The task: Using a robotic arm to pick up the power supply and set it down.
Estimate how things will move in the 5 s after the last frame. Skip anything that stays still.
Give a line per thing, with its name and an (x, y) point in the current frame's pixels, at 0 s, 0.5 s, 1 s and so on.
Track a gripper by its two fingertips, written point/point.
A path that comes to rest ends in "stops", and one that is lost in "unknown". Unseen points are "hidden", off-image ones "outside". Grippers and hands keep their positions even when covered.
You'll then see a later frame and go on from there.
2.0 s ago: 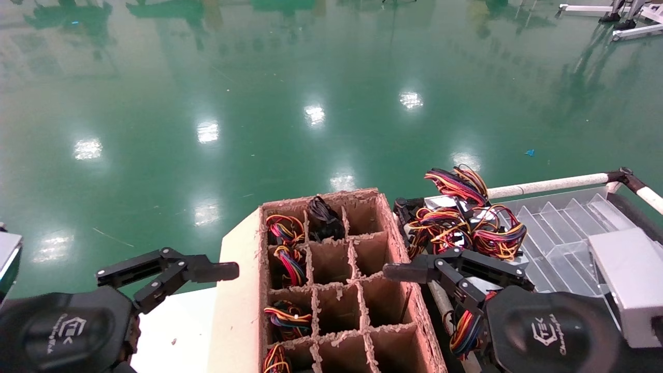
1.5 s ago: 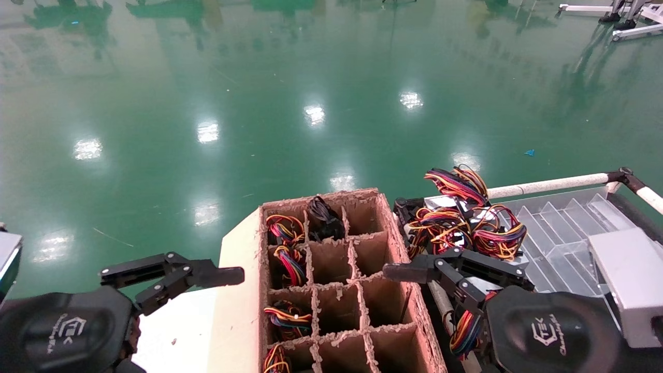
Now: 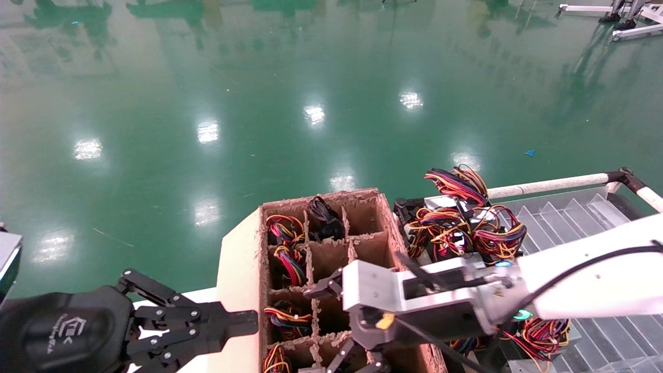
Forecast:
power supply with colorful cables: (289, 324) (289, 324) (289, 324) (289, 323) (291, 305) (311, 258) (403, 191) (548, 183) (627, 228) (641, 301) (626, 332)
robot's left gripper: (257, 323)/(257, 317) (257, 322)/(257, 317) (257, 323)/(257, 317) (257, 328)/(257, 312) (253, 349)/(253, 294) outside/(243, 276) outside/(238, 270) stops
robot's right gripper: (312, 370)/(313, 310) (302, 355)/(302, 310) (295, 339)/(295, 318) (294, 332)/(294, 326) (300, 300)/(300, 297) (327, 214)/(327, 211) (434, 150)/(435, 147) (606, 115)/(608, 111) outside outside outside

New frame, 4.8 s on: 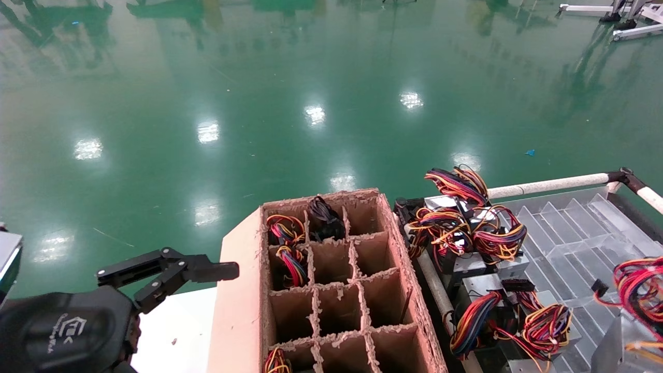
power supply with colorful cables: (635, 327) (612, 339) (615, 346) (621, 351) (625, 353) (629, 353) (629, 353) (626, 354) (623, 354) (617, 353) (613, 360)

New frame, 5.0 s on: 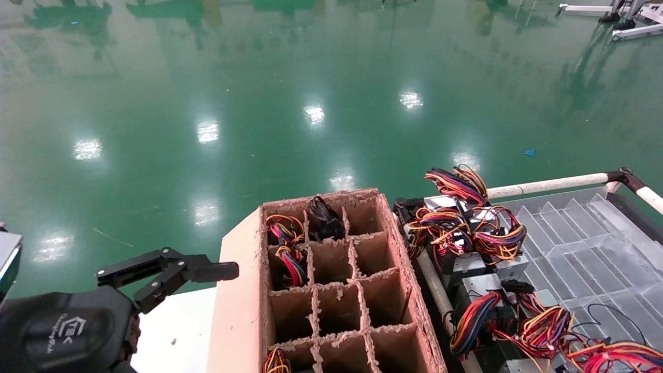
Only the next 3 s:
power supply with colorful cables: (613, 360) (595, 366) (592, 366) hidden hidden hidden hidden
robot's right gripper: outside outside outside/(611, 328) outside/(519, 303) outside/(446, 300) outside/(400, 299) outside/(390, 296)

